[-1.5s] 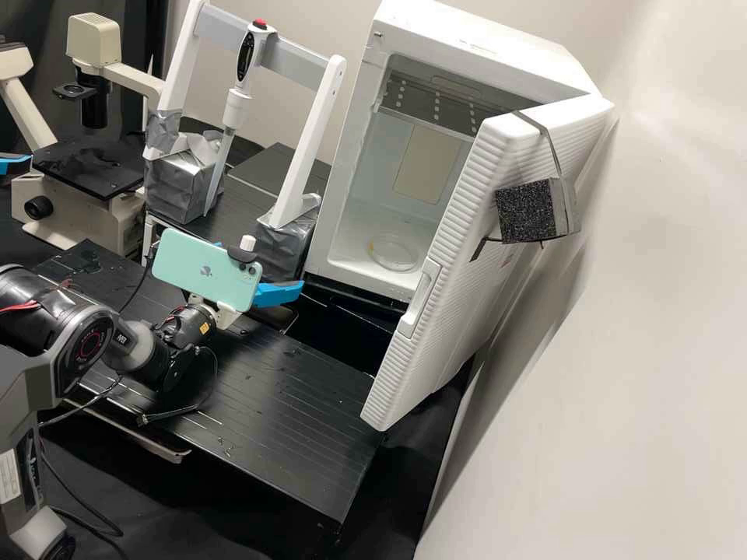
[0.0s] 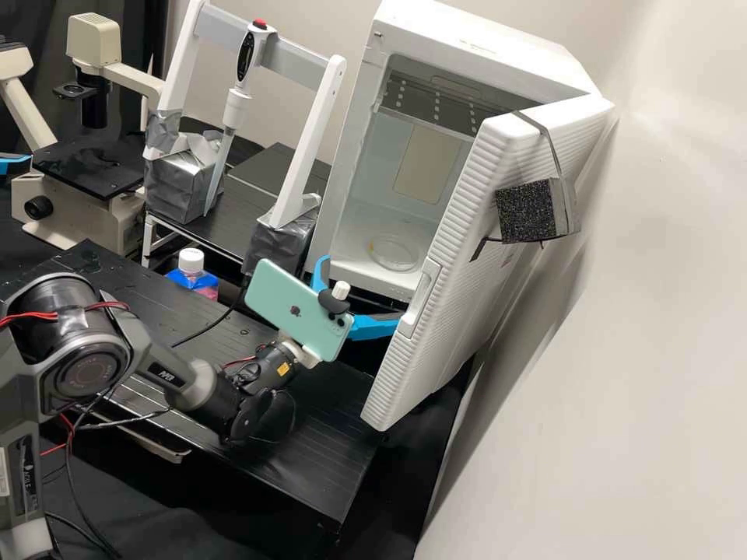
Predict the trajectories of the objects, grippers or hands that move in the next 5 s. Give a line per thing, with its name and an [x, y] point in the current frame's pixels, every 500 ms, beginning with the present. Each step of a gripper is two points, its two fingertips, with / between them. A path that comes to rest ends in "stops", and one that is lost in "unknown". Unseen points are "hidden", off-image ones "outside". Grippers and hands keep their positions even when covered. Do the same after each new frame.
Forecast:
clear petri dish: [396, 252] [396, 252] [396, 252] [396, 252] [396, 252] [395, 251] [391, 247] [388, 245] [389, 260] [391, 274] [304, 271]
robot's right gripper: [406, 320]/[327, 262] [413, 287]/[340, 233] [419, 278]/[349, 230] [426, 273]/[358, 227] [414, 258]/[367, 228] [413, 259]/[365, 229] [412, 261]/[365, 230] [411, 261]/[363, 230] [429, 263]/[381, 226] [427, 284]/[378, 244] [360, 300]/[303, 259]

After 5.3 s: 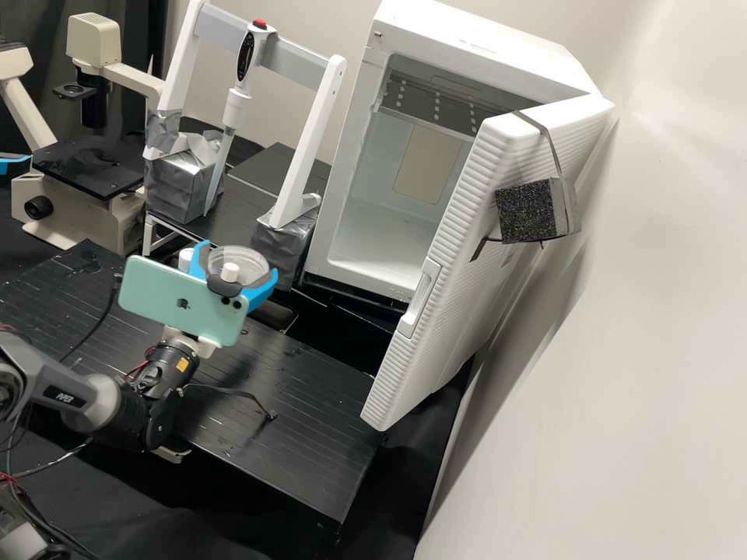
clear petri dish: [238, 267] [163, 218] [88, 168] [70, 140] hidden hidden hidden hidden hidden hidden hidden
robot's right gripper: [284, 281]/[220, 251] [172, 218]/[92, 209] [130, 160]/[51, 161] [114, 137]/[40, 132] [121, 157]/[53, 147] [108, 147]/[41, 142] [122, 146]/[58, 140] [126, 144]/[63, 138] [140, 149]/[49, 140] [140, 160]/[48, 152] [138, 131]/[33, 131]

